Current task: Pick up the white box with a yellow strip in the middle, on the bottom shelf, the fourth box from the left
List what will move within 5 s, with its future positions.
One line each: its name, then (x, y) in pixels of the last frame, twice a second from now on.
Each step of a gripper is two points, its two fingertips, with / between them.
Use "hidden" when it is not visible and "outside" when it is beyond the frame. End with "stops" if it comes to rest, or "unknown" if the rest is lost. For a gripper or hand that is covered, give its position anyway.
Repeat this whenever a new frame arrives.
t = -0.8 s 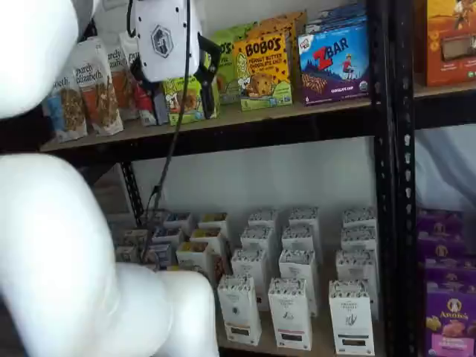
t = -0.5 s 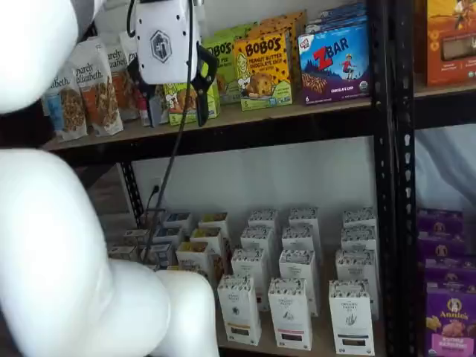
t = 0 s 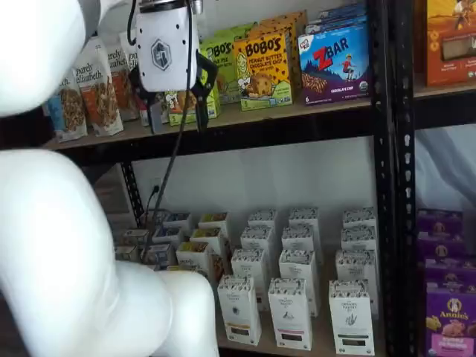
gripper: (157, 122)/(200, 122) (162, 130)/(204, 128) (167, 141)/(207, 137) (170, 156)/(208, 152) (171, 171)/(209, 167) (172, 186)/(208, 183) (178, 198)/(212, 196) (178, 200)/(212, 199) (175, 206)/(209, 208) (177, 212)/(209, 212) (178, 221)/(210, 221)

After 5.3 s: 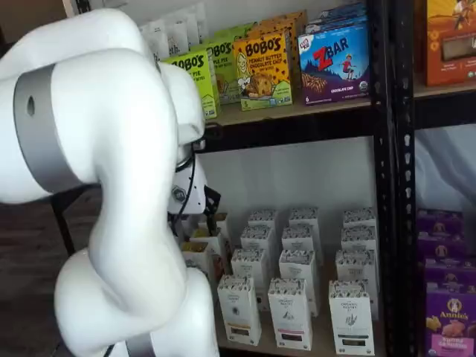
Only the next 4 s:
gripper: (182, 226)/(213, 225) (187, 237)/(217, 237) (190, 244)/(220, 245) (196, 248)/(225, 249) (201, 251)/(230, 252) (203, 253)/(231, 254) (205, 258)/(232, 259) (208, 263)/(235, 264) (210, 266)/(236, 268)

